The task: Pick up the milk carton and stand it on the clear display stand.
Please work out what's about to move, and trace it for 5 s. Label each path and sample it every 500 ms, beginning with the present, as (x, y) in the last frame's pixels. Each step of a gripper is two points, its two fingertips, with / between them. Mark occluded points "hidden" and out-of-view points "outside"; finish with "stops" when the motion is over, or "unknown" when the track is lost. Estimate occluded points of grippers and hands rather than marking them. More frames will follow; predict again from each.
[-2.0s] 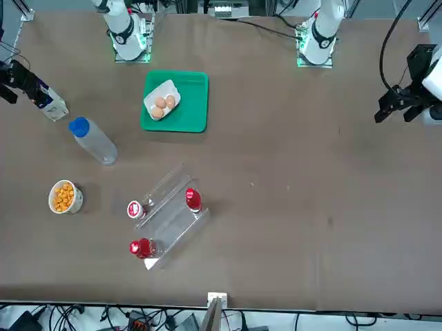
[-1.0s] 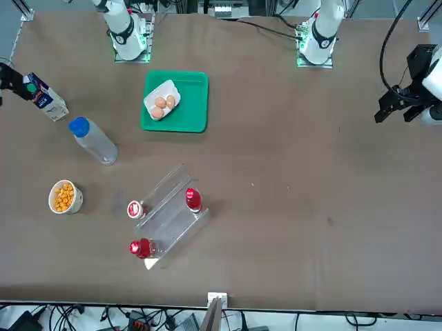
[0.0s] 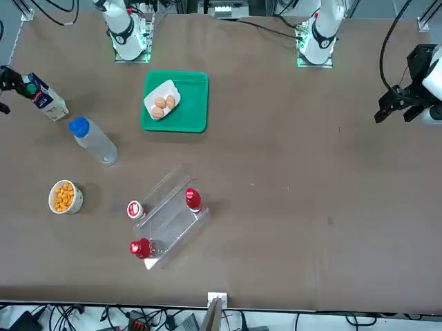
left gripper: (8, 112)/(31, 98) (11, 111)/(33, 94) (16, 109)/(35, 92) (18, 103)/(36, 88) (20, 100)/(38, 86) (21, 97)/(39, 84) (22, 96)/(40, 85) (26, 97)/(43, 86) (30, 99)/(47, 87) (32, 98)/(47, 88) (29, 97)/(42, 88)

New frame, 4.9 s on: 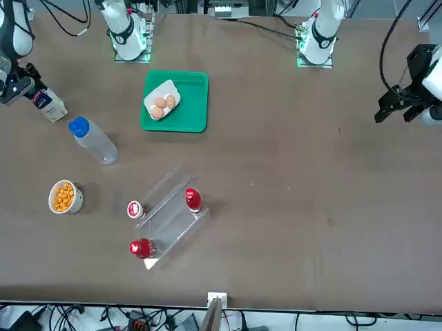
blue and white milk carton: (46, 99) (31, 99) (11, 105) (11, 111) (23, 119) (50, 136) (76, 147) (102, 158) (127, 171) (146, 183) (152, 190)
left gripper: (33, 97)/(46, 88) (18, 95)/(30, 85) (0, 98)/(9, 88) (1, 102)/(11, 92) (10, 110)/(24, 99) (38, 128)/(52, 116) (64, 139)/(78, 128) (90, 152)/(104, 140) (116, 164)/(129, 153) (136, 176)/(148, 164) (143, 185)/(155, 173)

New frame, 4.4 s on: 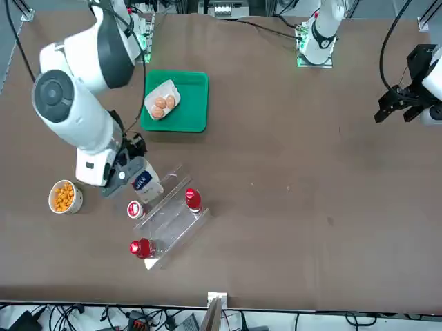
blue and white milk carton: (144, 181) (151, 188) (157, 196) (160, 201) stops
left gripper: (134, 174)/(146, 162) (141, 183)/(153, 171) (148, 191)/(160, 180) (152, 197)/(164, 186) (153, 200)/(165, 189) (155, 203)/(166, 192) (153, 204)/(168, 190) (152, 205)/(169, 189) (151, 205)/(169, 188) (150, 201)/(170, 183) (142, 196)/(164, 177)

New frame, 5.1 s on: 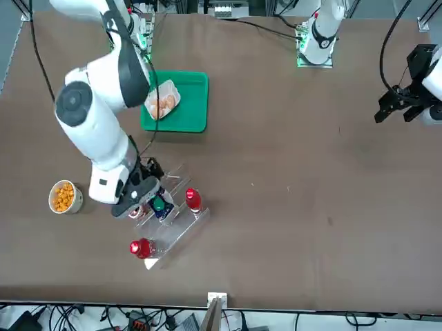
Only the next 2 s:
left gripper: (139, 194)/(162, 176) (102, 171)/(129, 155) (64, 147)/(95, 134) (50, 118)/(81, 110) (50, 102)/(80, 99)

